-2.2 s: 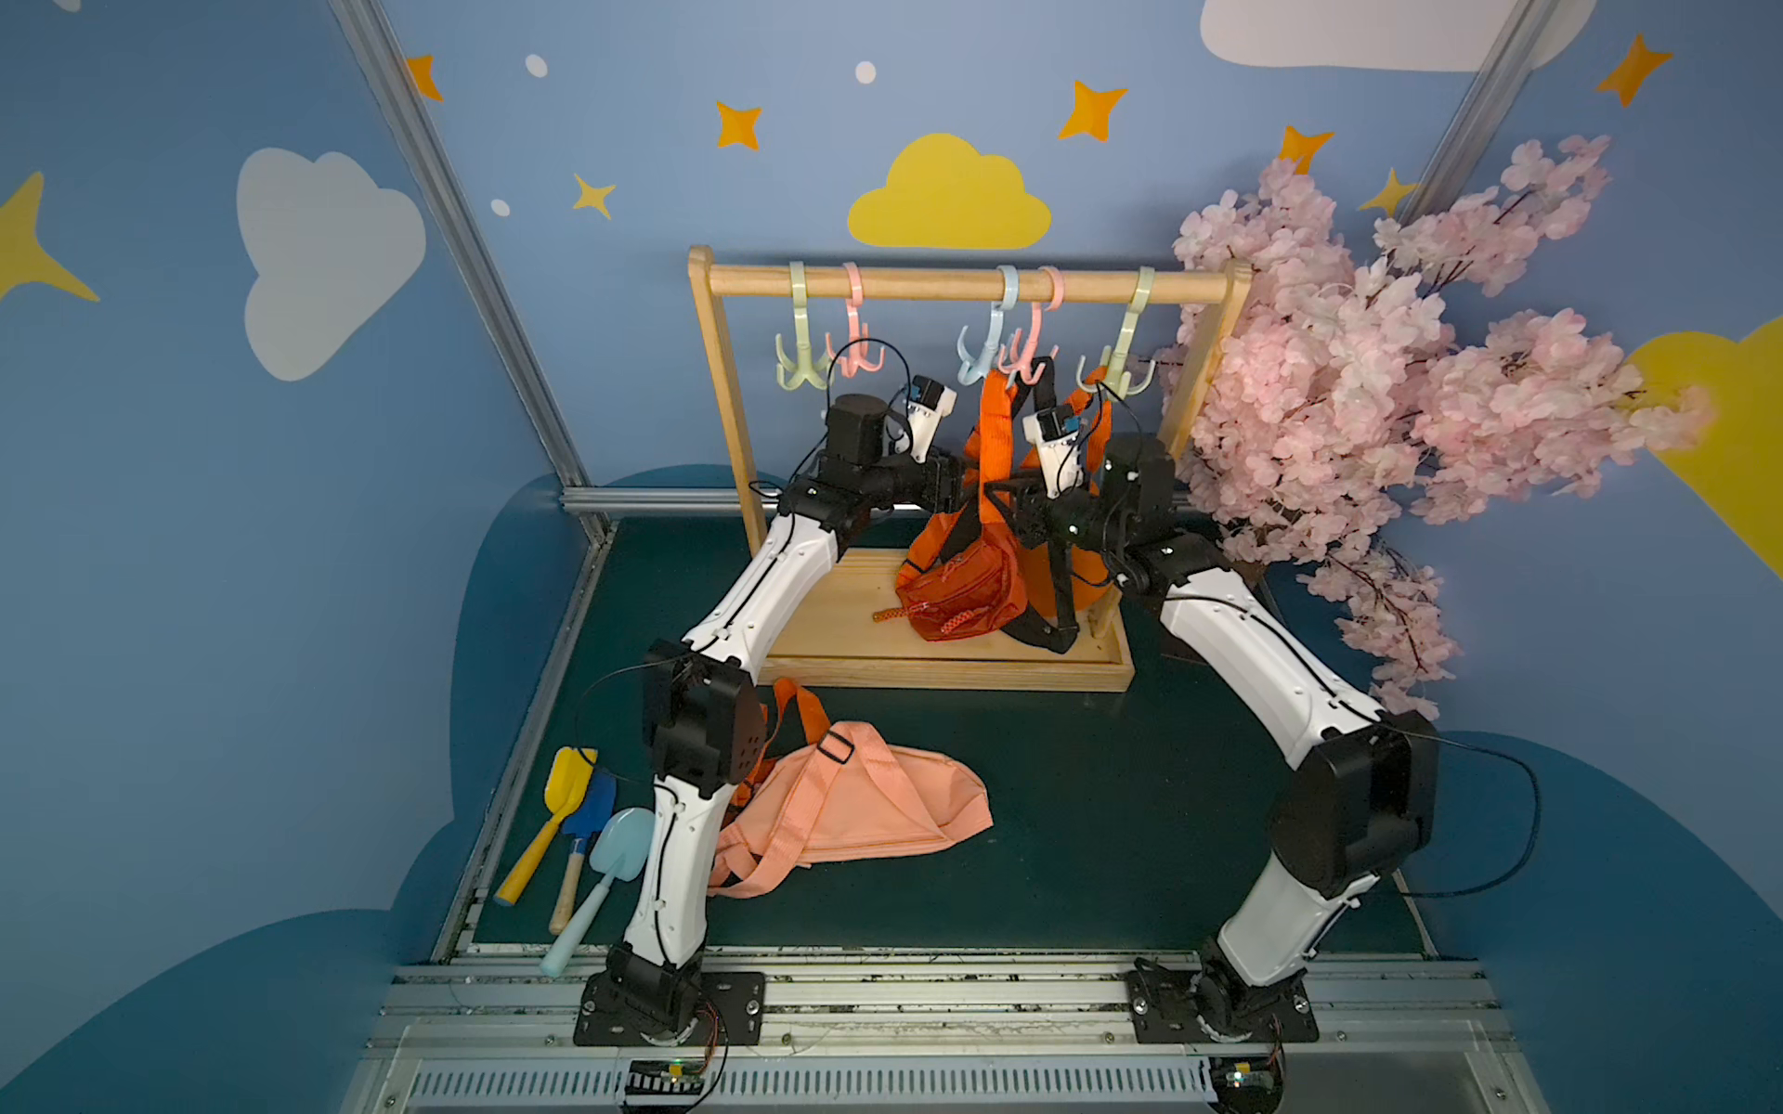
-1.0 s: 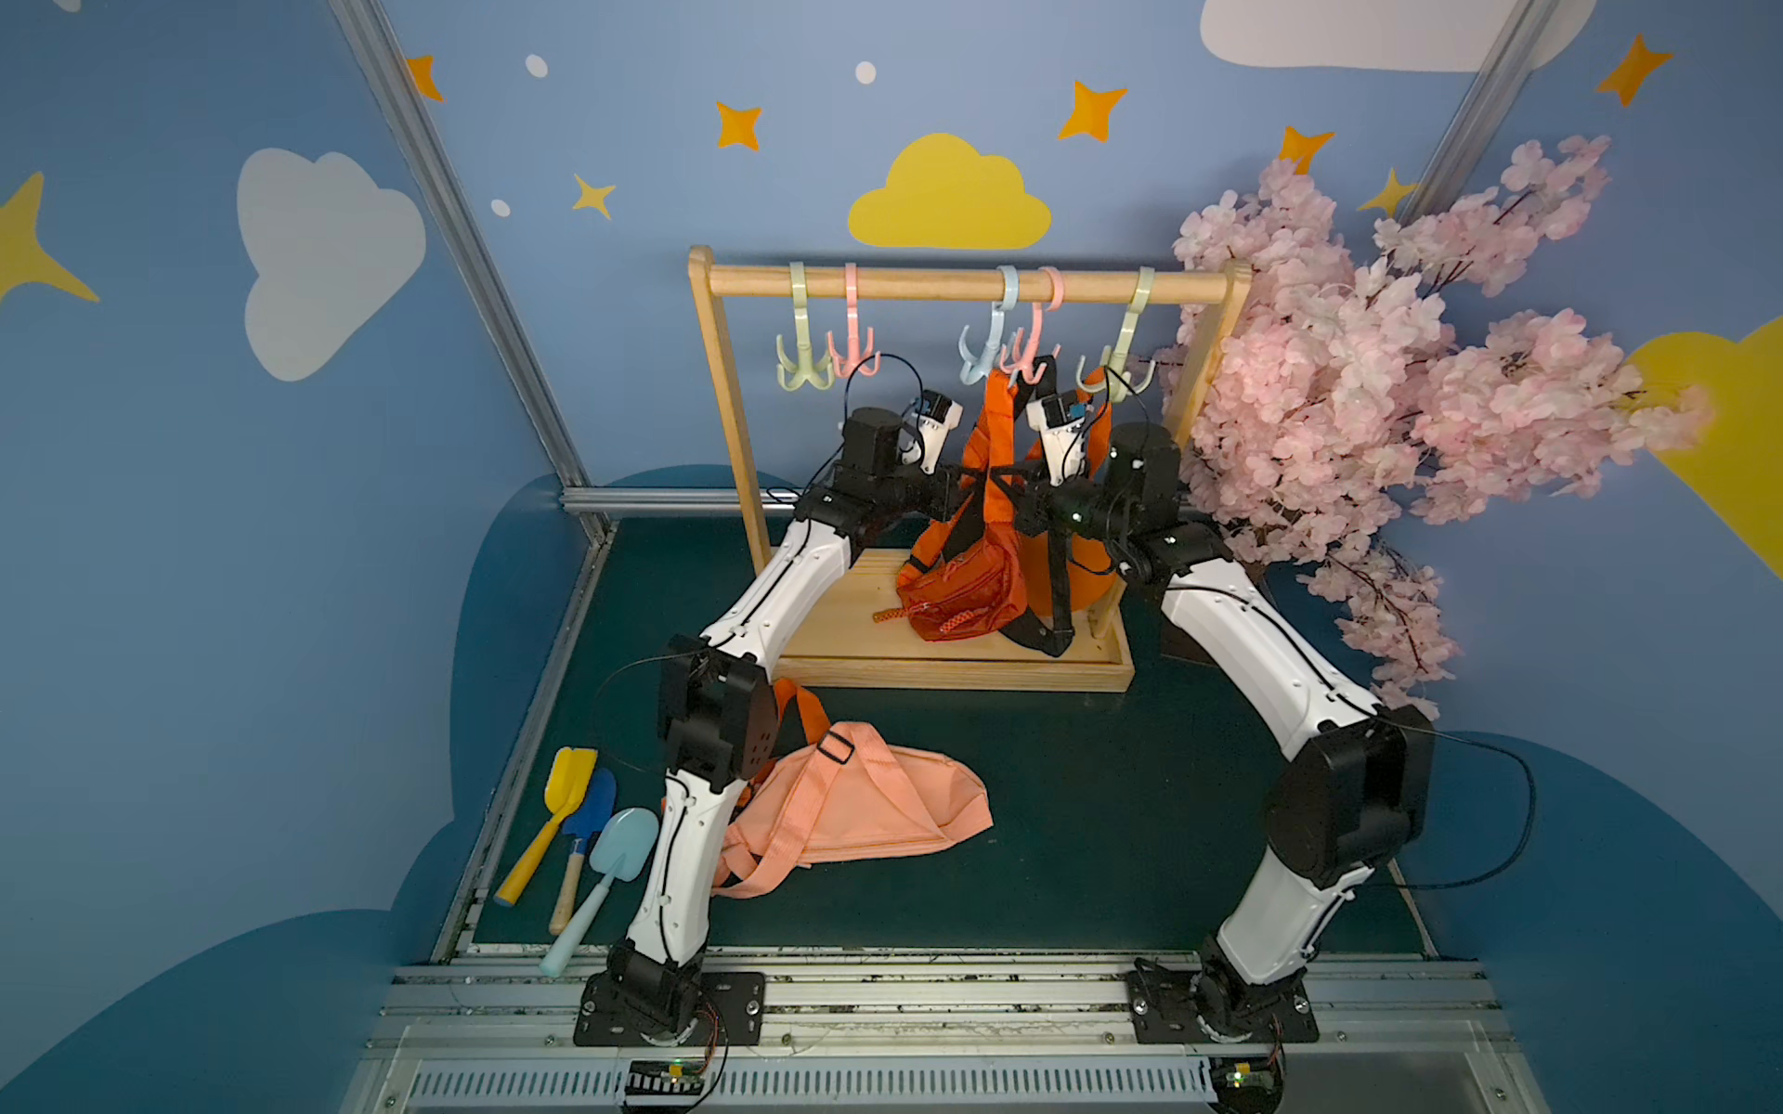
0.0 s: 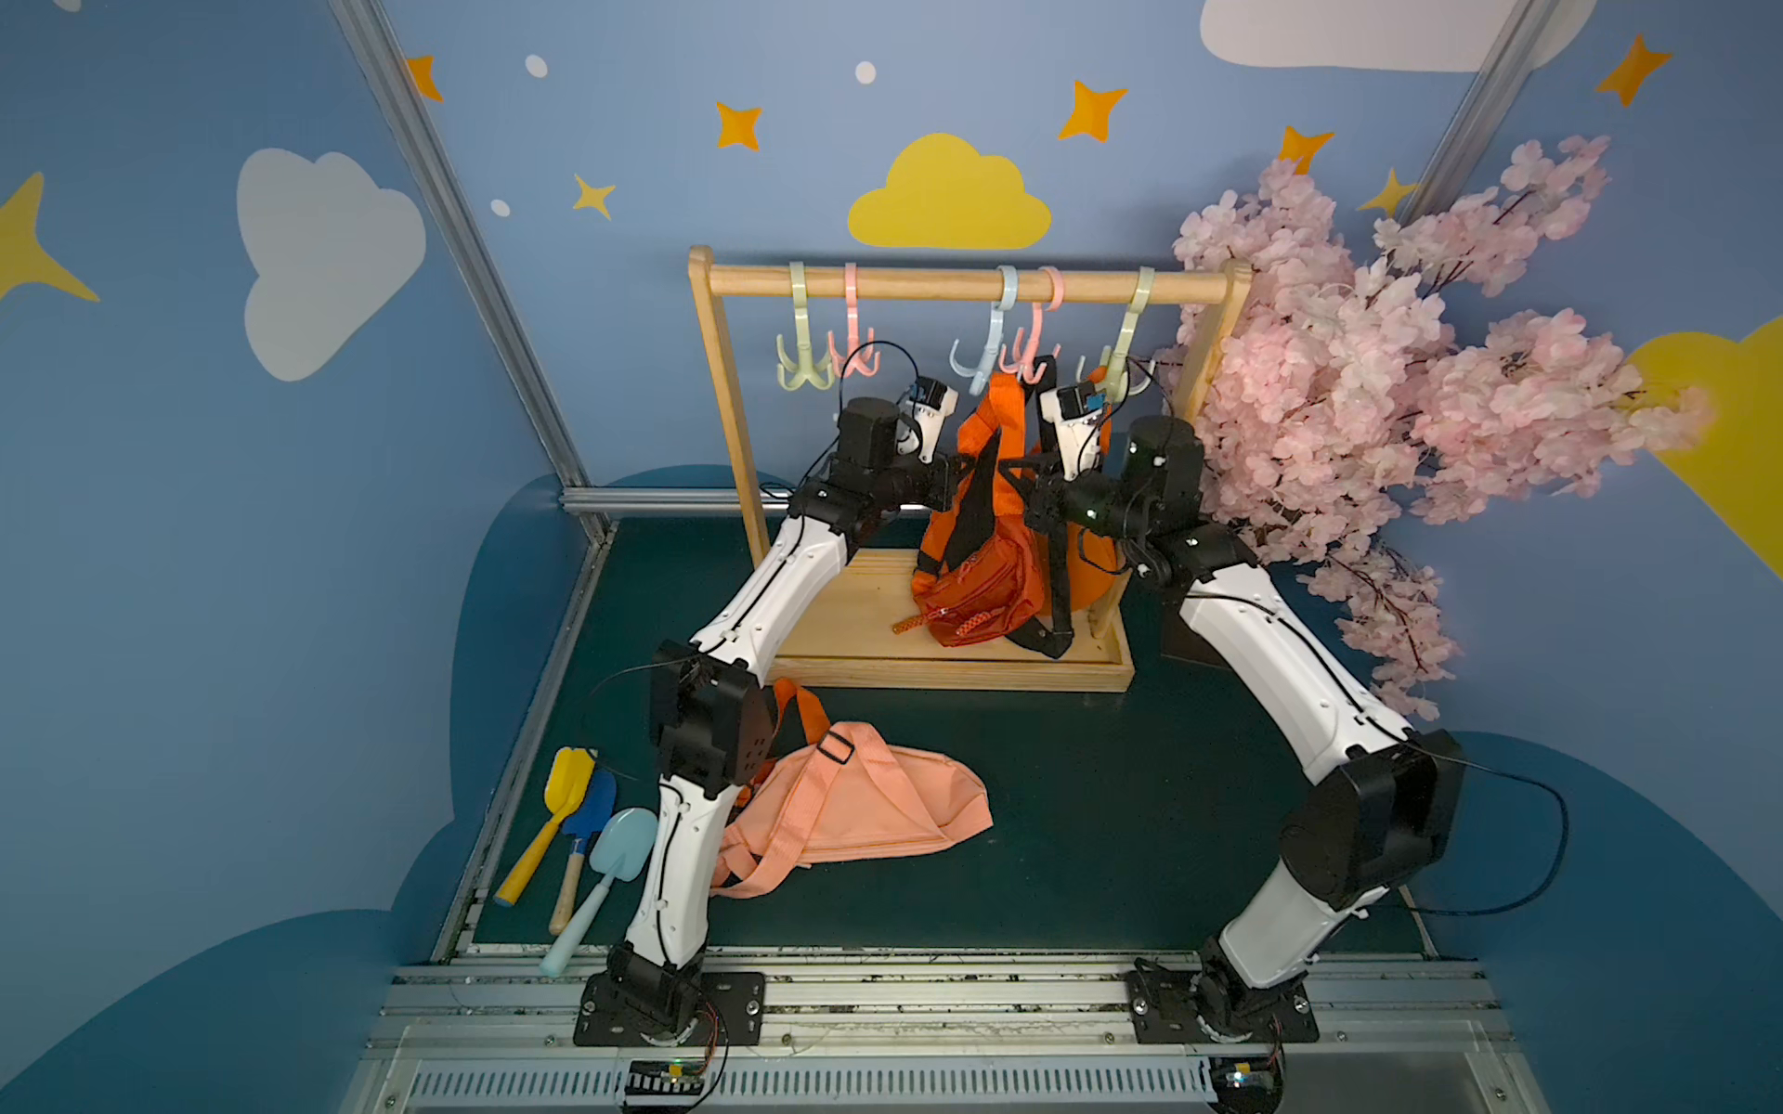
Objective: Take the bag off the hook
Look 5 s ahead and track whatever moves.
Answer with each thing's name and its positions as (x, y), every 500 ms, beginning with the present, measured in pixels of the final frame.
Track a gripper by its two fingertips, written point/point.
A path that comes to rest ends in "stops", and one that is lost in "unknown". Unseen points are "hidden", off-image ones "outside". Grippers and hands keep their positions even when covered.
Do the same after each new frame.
orange waist bag: (975, 546) (981, 540) (984, 539) (995, 533) (1015, 522) (1032, 512) (1037, 514) (1042, 519) (1054, 526) (1067, 533) (1088, 526)
blue hook: (986, 343) (993, 347) (991, 348) (994, 347) (1007, 346) (1017, 346) (1017, 348) (1009, 348) (1014, 347) (1019, 346) (1033, 343)
robot's left gripper: (972, 462)/(973, 462) (982, 444)/(983, 444) (976, 440)/(977, 441) (963, 428)/(965, 429) (975, 418)/(977, 419) (997, 409)/(998, 409) (1004, 407)/(1006, 407) (996, 415)/(997, 415) (999, 406)/(1000, 407) (1017, 408)/(1018, 409) (1034, 418)/(1035, 418)
robot's right gripper: (1001, 464)/(1002, 464) (1006, 456)/(1006, 456) (1006, 437)/(1007, 437) (1011, 425)/(1011, 424) (1028, 415)/(1029, 414) (1064, 408)/(1065, 407) (1070, 411)/(1070, 411) (1077, 404)/(1078, 404) (1072, 406)/(1073, 405) (1114, 410)/(1115, 410) (1136, 414)/(1137, 413)

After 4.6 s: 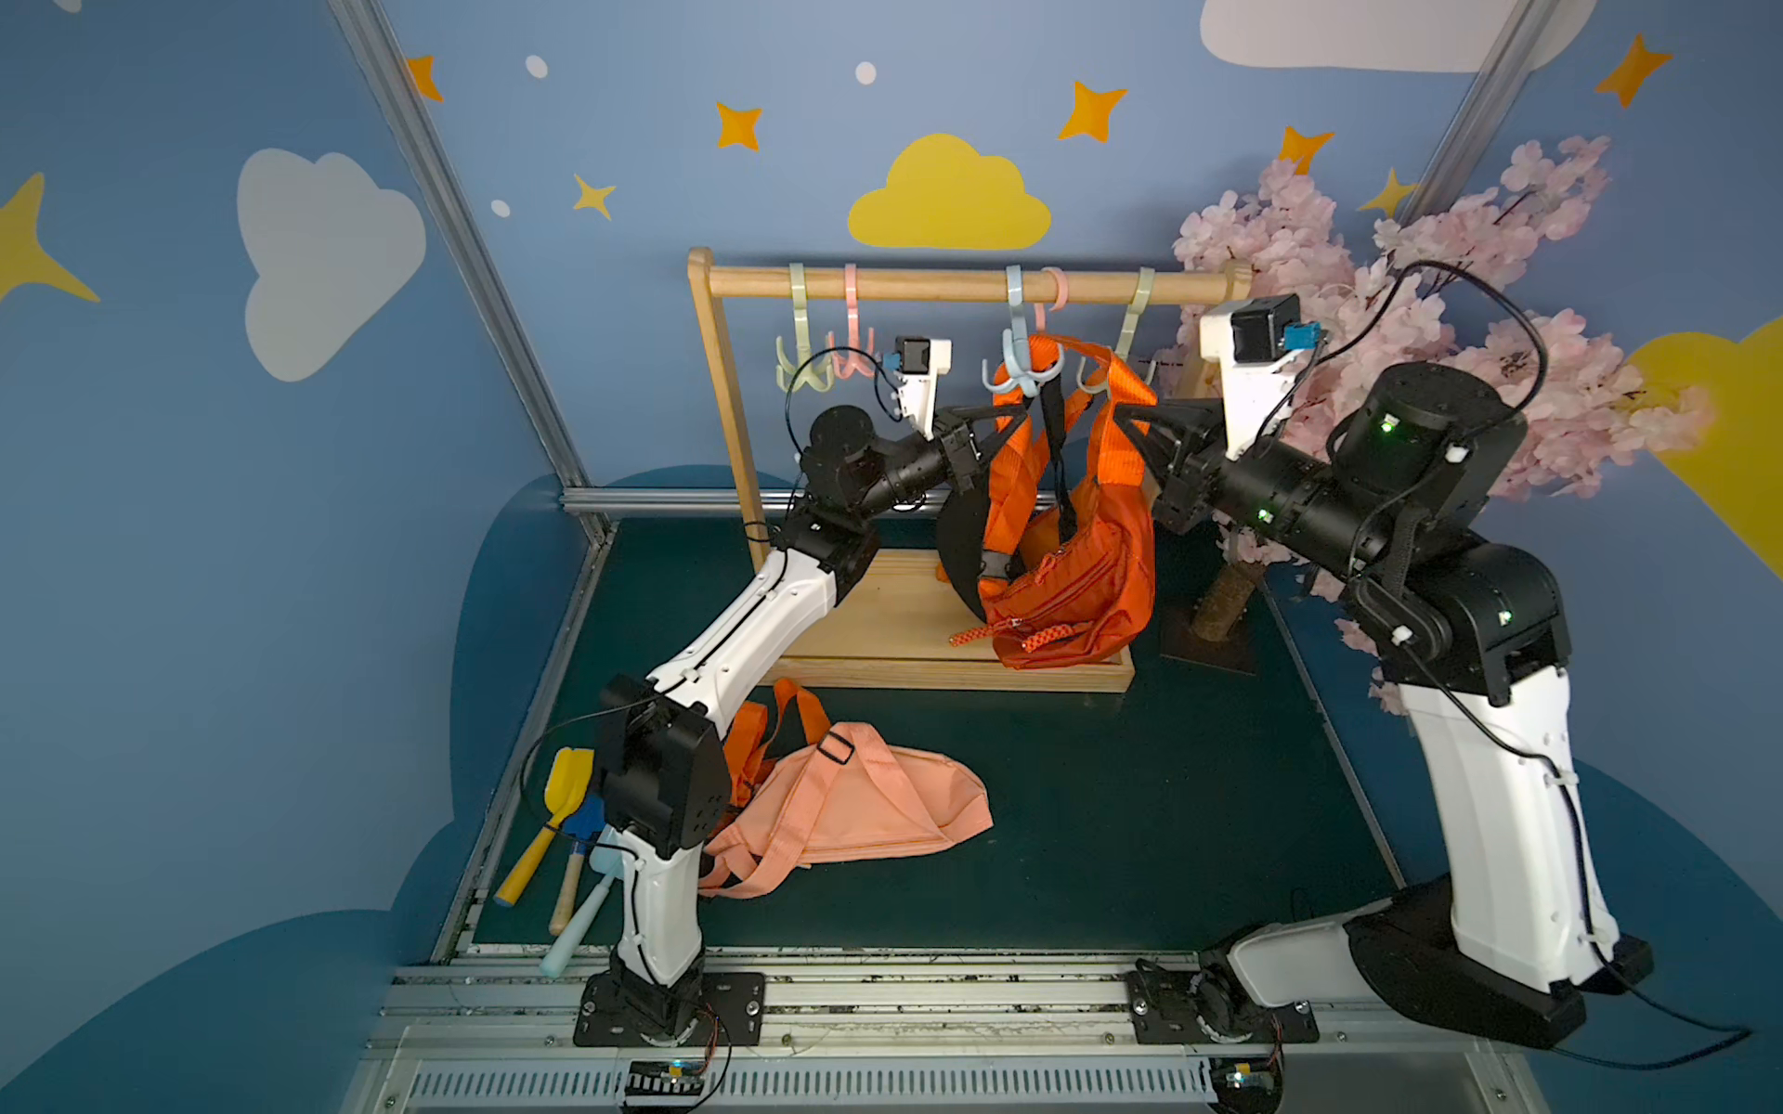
orange waist bag: (1070, 535) (1092, 524) (1114, 512) (1091, 488) (1098, 507) (1100, 535) (1108, 528) (1105, 512) (1106, 519) (1100, 518) (1094, 499)
blue hook: (1020, 345) (1036, 343) (1053, 340) (1057, 312) (1048, 343) (1025, 348) (1043, 340) (1070, 323) (1044, 339) (1038, 349) (1060, 343)
robot's left gripper: (1022, 411)/(1023, 412) (1037, 417)/(1038, 417) (1061, 400)/(1061, 400) (1062, 347)/(1063, 348) (1036, 385)/(1037, 386) (1042, 413)/(1044, 413) (1056, 412)/(1057, 413) (1069, 348)/(1069, 349) (1067, 410)/(1067, 410) (1027, 420)/(1028, 420) (1041, 371)/(1043, 371)
robot's right gripper: (1116, 411)/(1116, 410) (1146, 413)/(1147, 412) (1159, 402)/(1160, 402) (1161, 366)/(1162, 365) (1141, 419)/(1142, 419) (1163, 429)/(1163, 429) (1181, 391)/(1182, 390) (1177, 371)/(1178, 370) (1178, 383)/(1179, 382) (1176, 388)/(1177, 388) (1166, 359)/(1167, 358)

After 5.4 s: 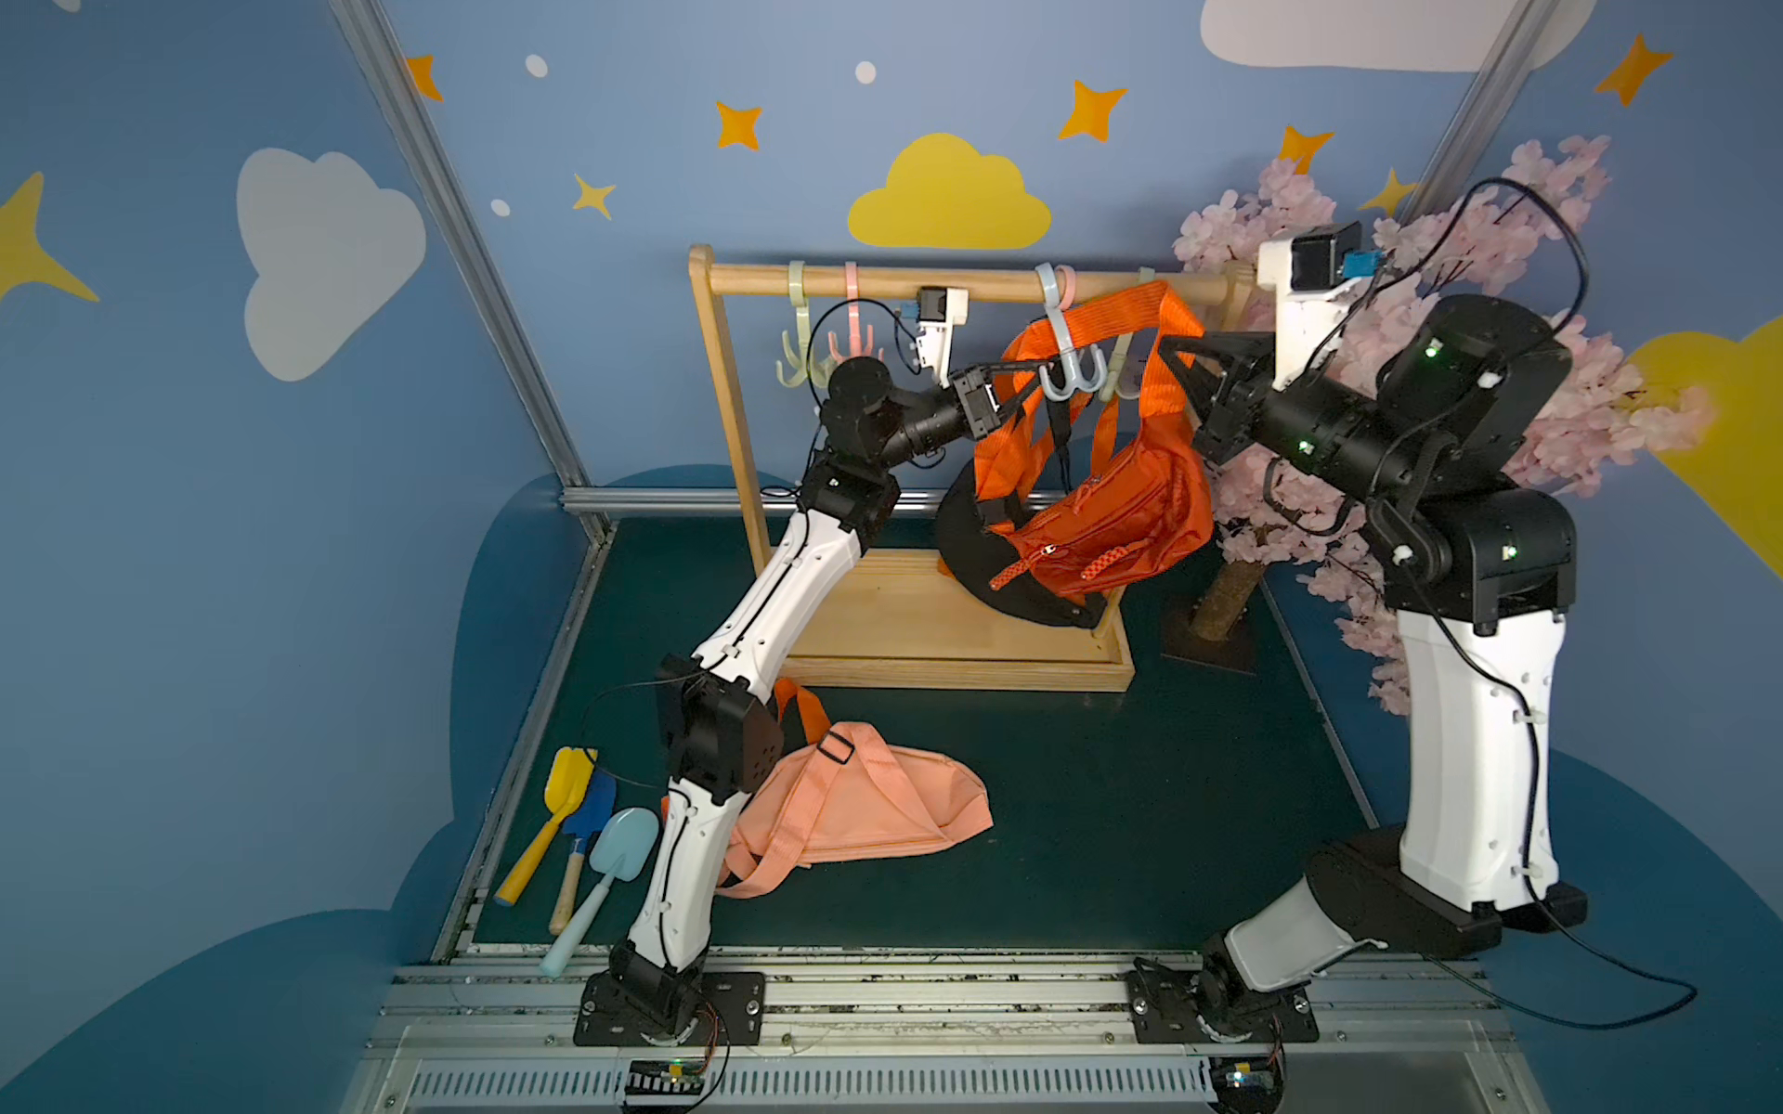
orange waist bag: (1103, 468) (1114, 496) (1113, 501) (1082, 520) (1038, 517) (981, 509) (935, 505) (903, 488) (901, 480) (903, 476) (922, 476)
blue hook: (1064, 343) (1053, 340) (1055, 322) (1053, 343) (1052, 336) (1041, 336) (1020, 344) (999, 347) (994, 345) stops
robot's left gripper: (1042, 366)/(1043, 366) (1043, 368)/(1044, 368) (1027, 312)/(1028, 312) (1028, 391)/(1028, 390) (1018, 367)/(1018, 367) (991, 315)/(991, 315) (948, 300)/(948, 300) (948, 304)/(948, 304) (956, 319)/(957, 319) stops
robot's right gripper: (1161, 343)/(1162, 343) (1203, 332)/(1204, 331) (1197, 339)/(1198, 339) (1165, 435)/(1166, 435) (1159, 466)/(1159, 465) (1105, 469)/(1105, 469) (1024, 482)/(1025, 482) (994, 476)/(994, 476) (975, 469)/(976, 469) (972, 462)/(973, 462) (989, 436)/(989, 436)

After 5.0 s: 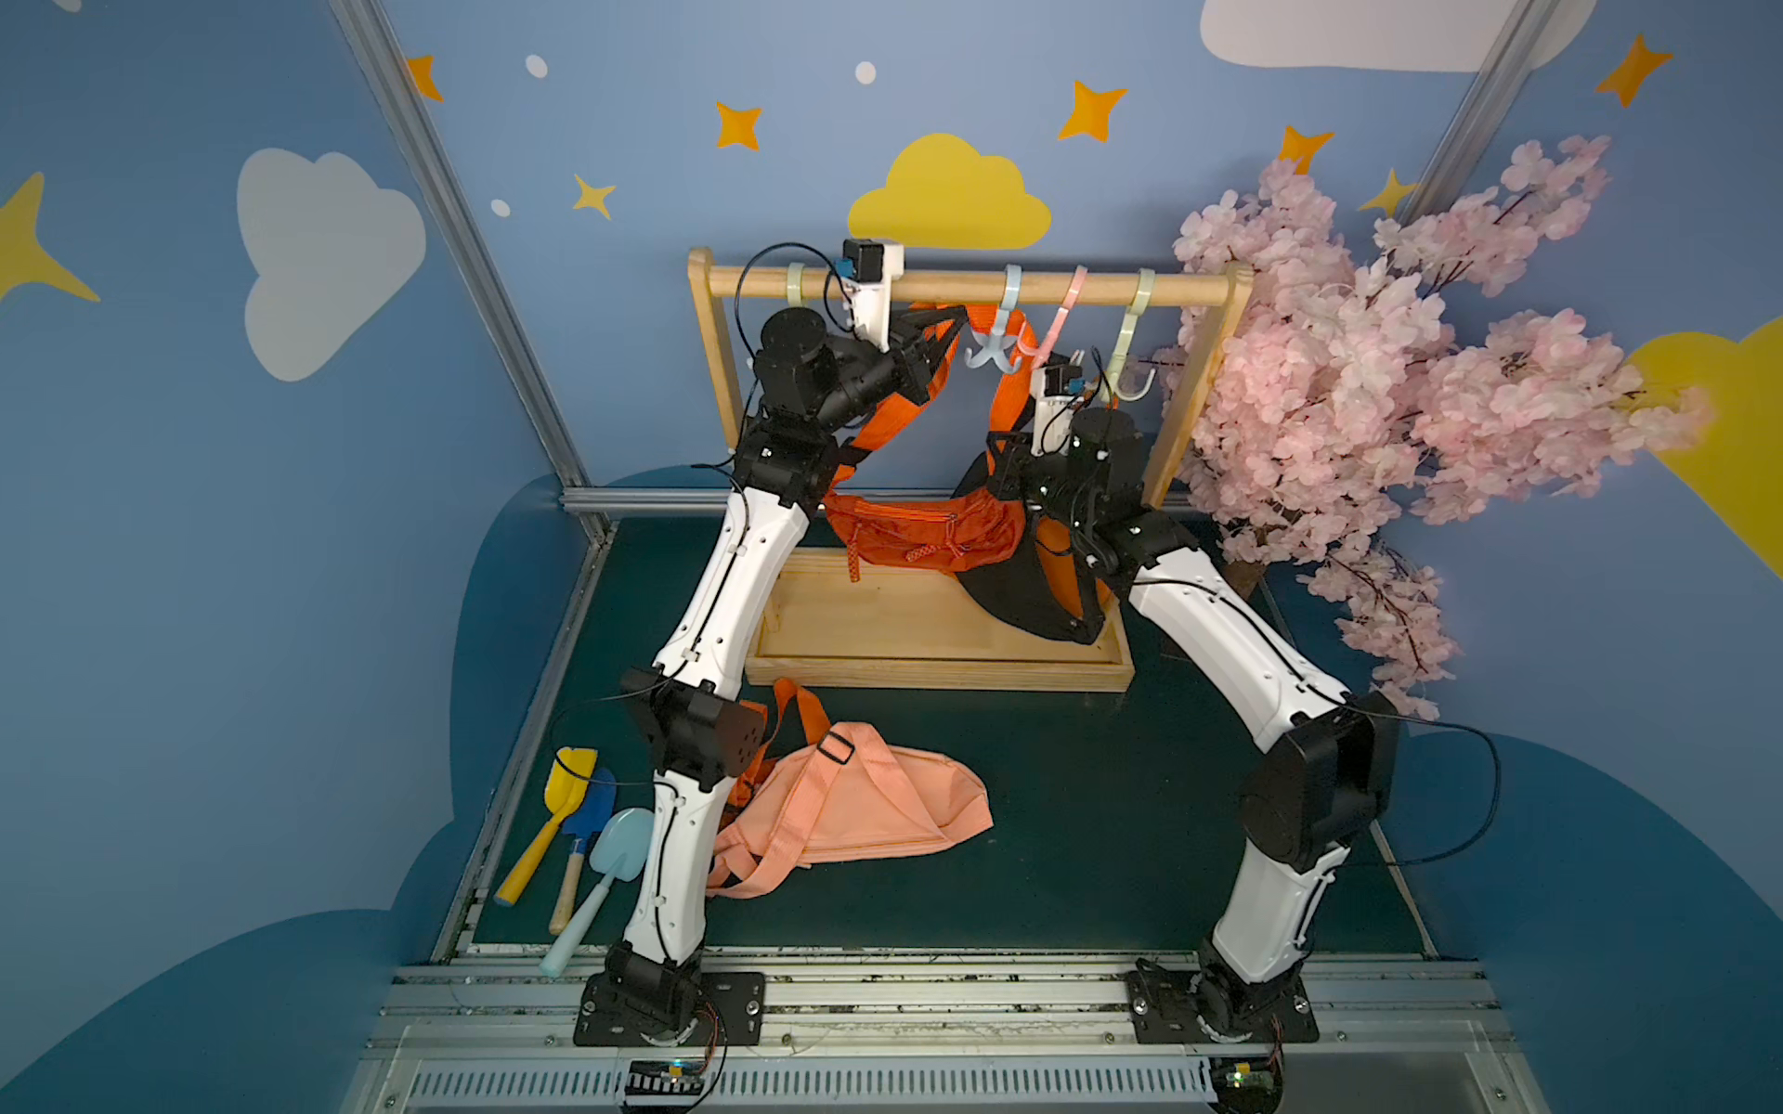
orange waist bag: (922, 476) (942, 490) (942, 494) (956, 496) (980, 494) (956, 486) (971, 493) (981, 491) (990, 491) (995, 498) (993, 511)
pink hook: (1050, 334) (1059, 334) (1069, 334) (1077, 334) (1081, 334) (1084, 331) (1090, 331) (1107, 328) stops
robot's left gripper: (960, 310)/(961, 311) (963, 330)/(965, 331) (958, 342)/(959, 342) (950, 325)/(952, 325) (956, 317)/(958, 318) (953, 305)/(954, 306) (964, 310)/(966, 311) (969, 312)/(971, 313) (977, 324)/(981, 327) (980, 352)/(984, 354) (978, 363)/(979, 363)
robot's right gripper: (989, 436)/(989, 436) (969, 440)/(1007, 434) (982, 399)/(997, 395) (1017, 376)/(1018, 376) (1026, 361)/(1027, 361) (1030, 358)/(1030, 358) (1029, 383)/(1030, 383) (1045, 369)/(1046, 369) (1065, 351)/(1066, 351) (1074, 329)/(1076, 329) (1061, 359)/(1062, 359)

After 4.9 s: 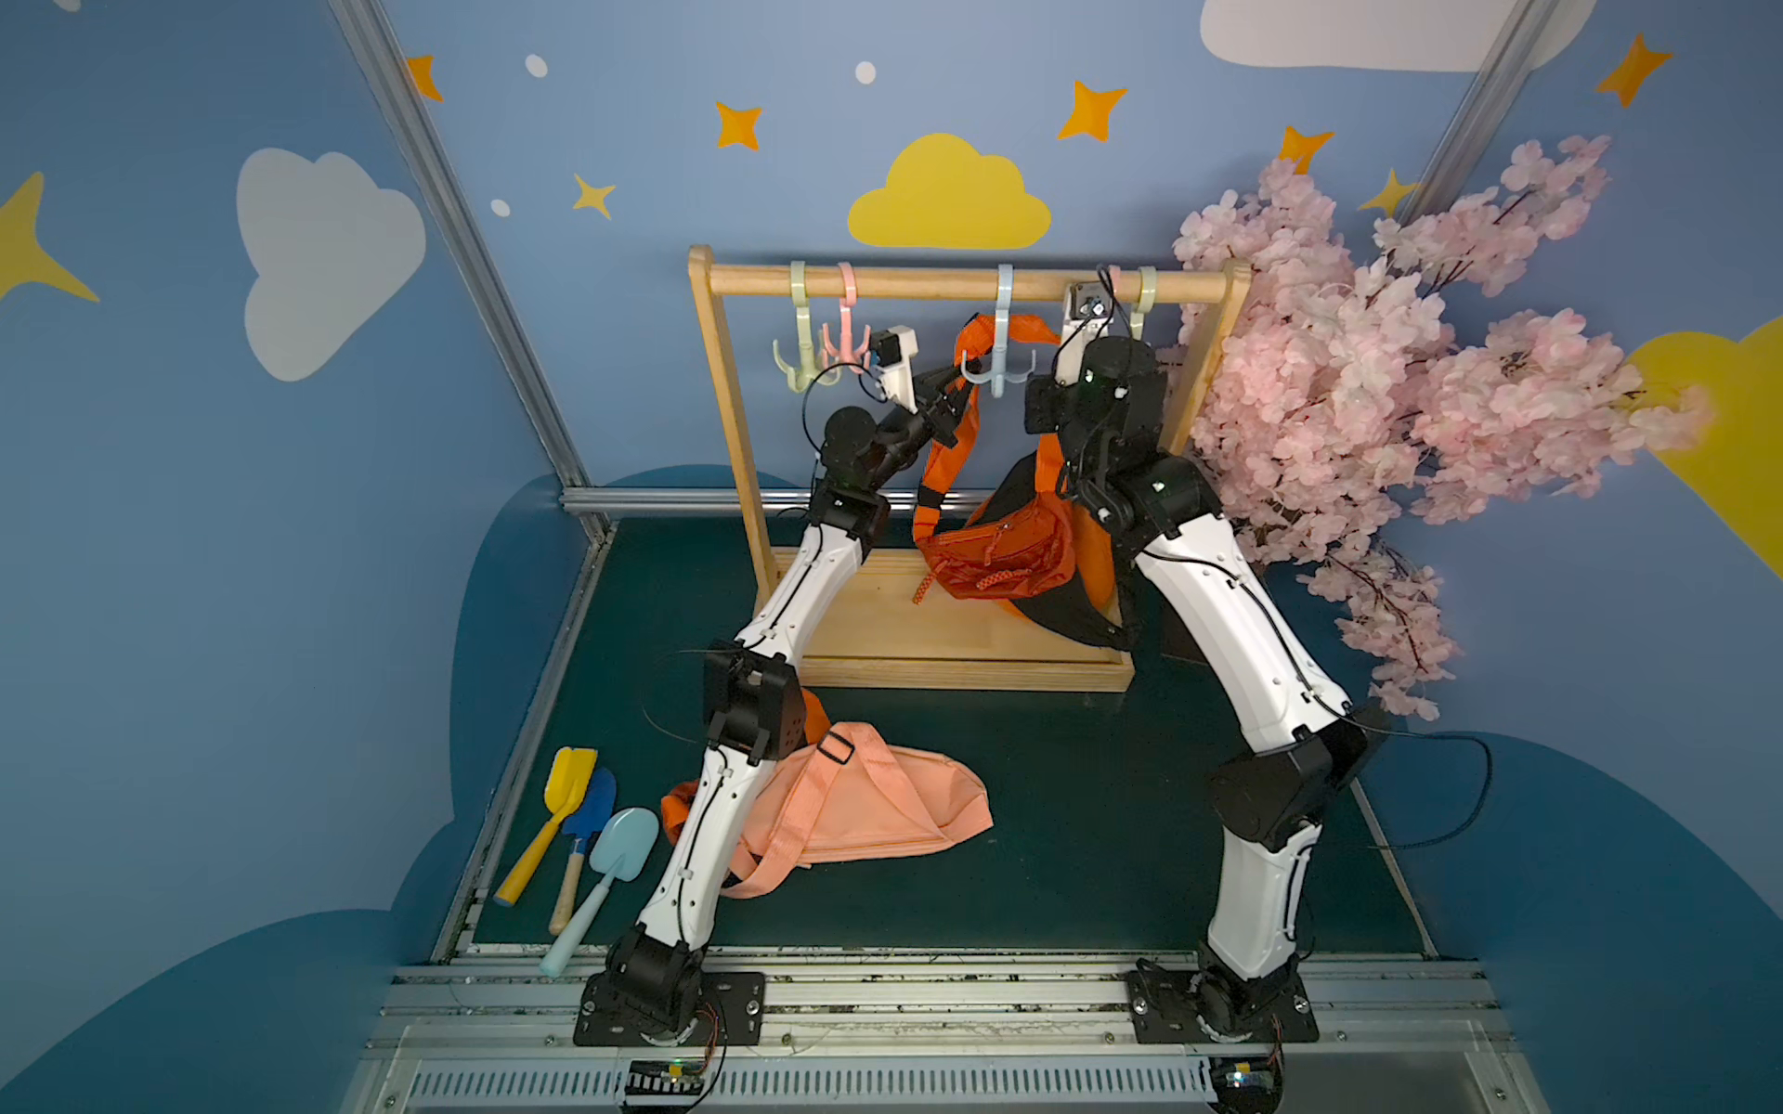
orange waist bag: (995, 507) (991, 528) (1001, 552) (1011, 582) (1039, 594) (1039, 556) (1020, 527) (1063, 562) (1057, 688) (1075, 758) (1081, 760)
blue hook: (1000, 343) (994, 346) (982, 352) (991, 364) (996, 381) (992, 350) stops
pink hook: (1106, 329) (1101, 330) (1090, 337) (1095, 355) (1102, 374) (1086, 344) stops
green hook: (1137, 343) (1137, 343) (1137, 347) (1140, 360) (1146, 377) (1128, 352) stops
robot's left gripper: (975, 360)/(978, 362) (988, 407)/(988, 407) (968, 433)/(969, 434) (993, 479)/(994, 479) (1023, 519)/(1025, 520) (1035, 425)/(1036, 426) (1016, 389)/(1018, 389) (1007, 420)/(1009, 421) (1054, 611)/(1057, 615) (996, 646)/(1044, 683) (946, 581)/(999, 610)
robot's right gripper: (1063, 355)/(1064, 355) (1047, 391)/(1048, 391) (1054, 429)/(1055, 429) (1071, 463)/(1072, 463) (1096, 516)/(1097, 515) (1103, 442)/(1104, 442) (1086, 391)/(1087, 391) (1126, 413)/(1127, 413) (1151, 608)/(1152, 607) (1106, 702)/(1142, 698) (1111, 703)/(1146, 698)

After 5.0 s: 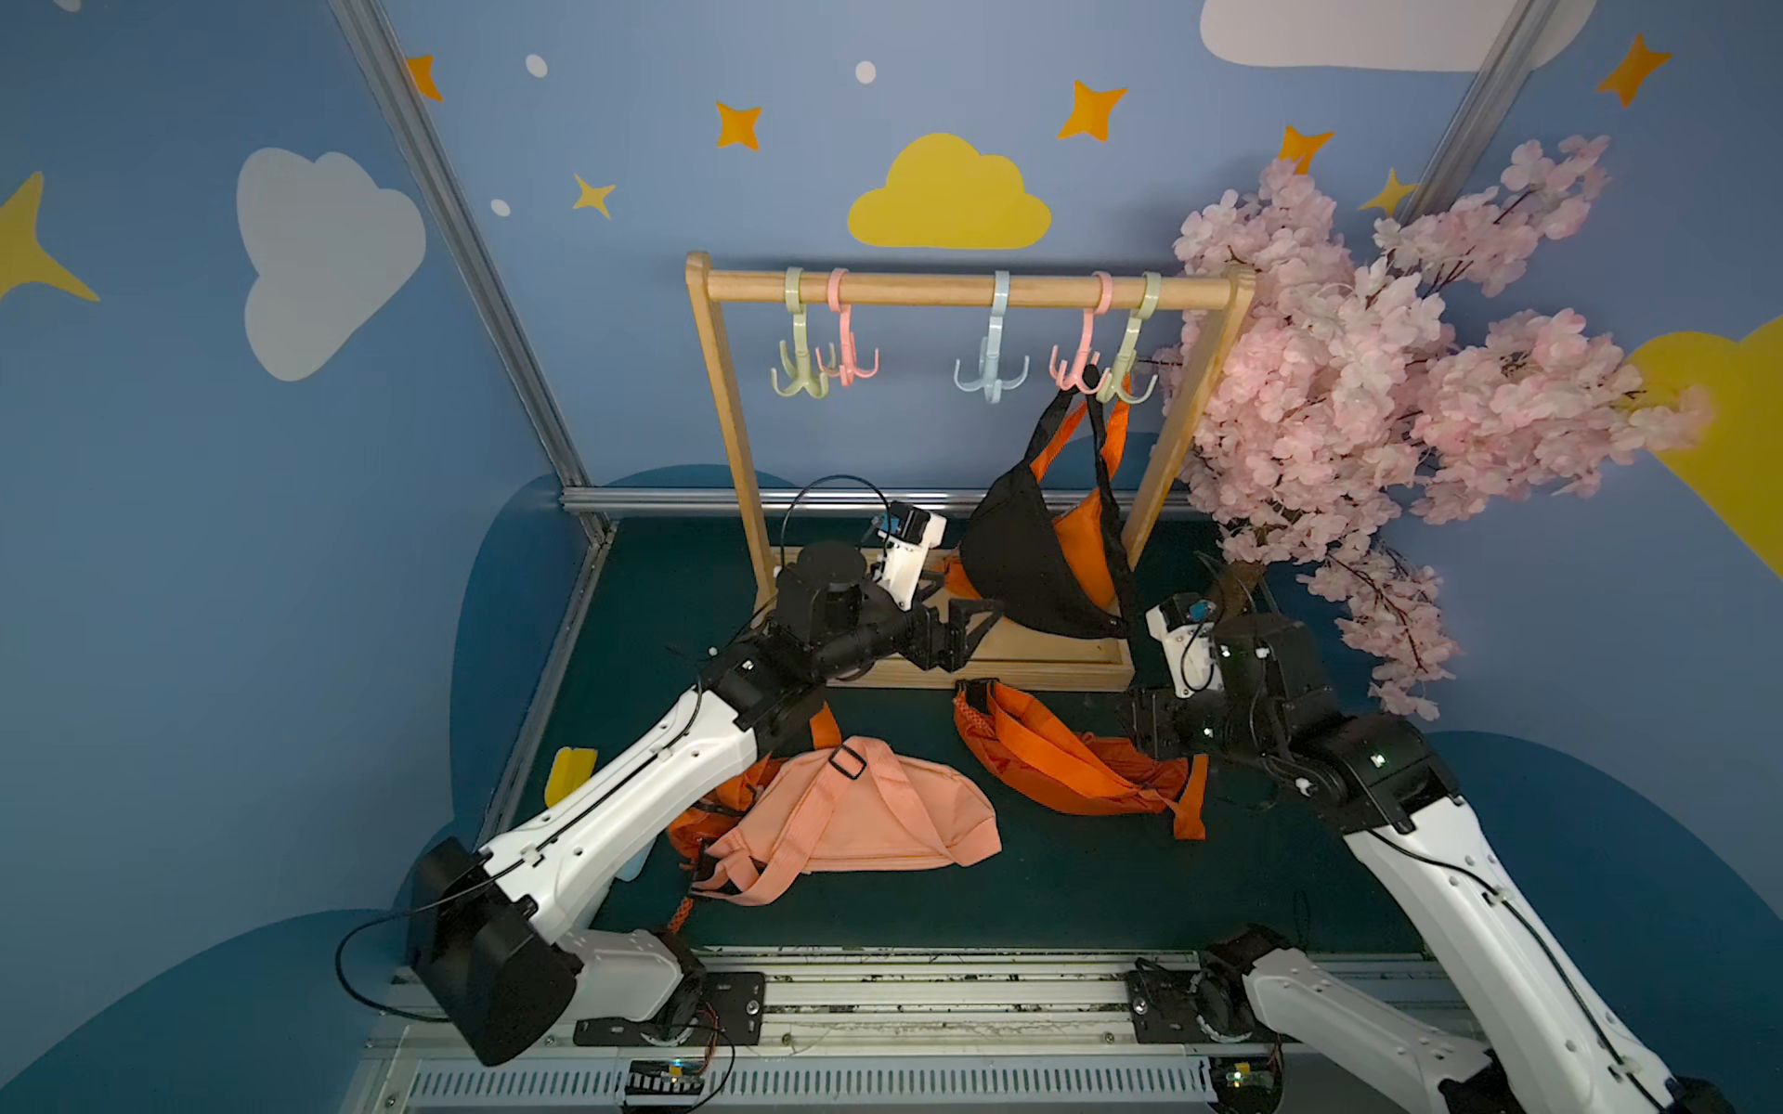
black sling bag: (1042, 543) (1039, 546) (1039, 544) (1044, 539) (1045, 525) (1005, 508) (1021, 498) (1052, 499) (1053, 501) (1055, 528) (1028, 501)
orange sling bag: (1061, 540) (1056, 543) (1051, 543) (1048, 541) (1056, 549) (1090, 571) stops
pink hook: (1078, 343) (1078, 343) (1076, 343) (1057, 340) (1047, 341) (1044, 345) (1045, 341) (1047, 339) (1040, 338) (1049, 340) (1064, 329)
green hook: (1123, 351) (1123, 351) (1120, 349) (1118, 348) (1125, 349) (1151, 351) (1162, 347) (1174, 344) (1182, 343) stops
robot's left gripper: (946, 581)/(1000, 611) (952, 480)/(999, 497) (1001, 437)/(1040, 459) (1027, 417)/(1050, 431) (1033, 405)/(1035, 406) (1011, 364)/(1013, 364) (1002, 359)/(1004, 359) (999, 356)/(1000, 356) (984, 372)/(985, 372) (1003, 408)/(1004, 408) (1009, 365)/(1010, 365)
robot's right gripper: (1111, 704)/(1147, 699) (1083, 537)/(1115, 533) (1087, 458)/(1100, 455) (1093, 426)/(1094, 426) (1110, 392)/(1110, 392) (1085, 441)/(1086, 441) (1096, 393)/(1097, 393) (1075, 337)/(1076, 337) (1072, 339)/(1073, 339) (1080, 385)/(1081, 386) (1089, 361)/(1089, 361)

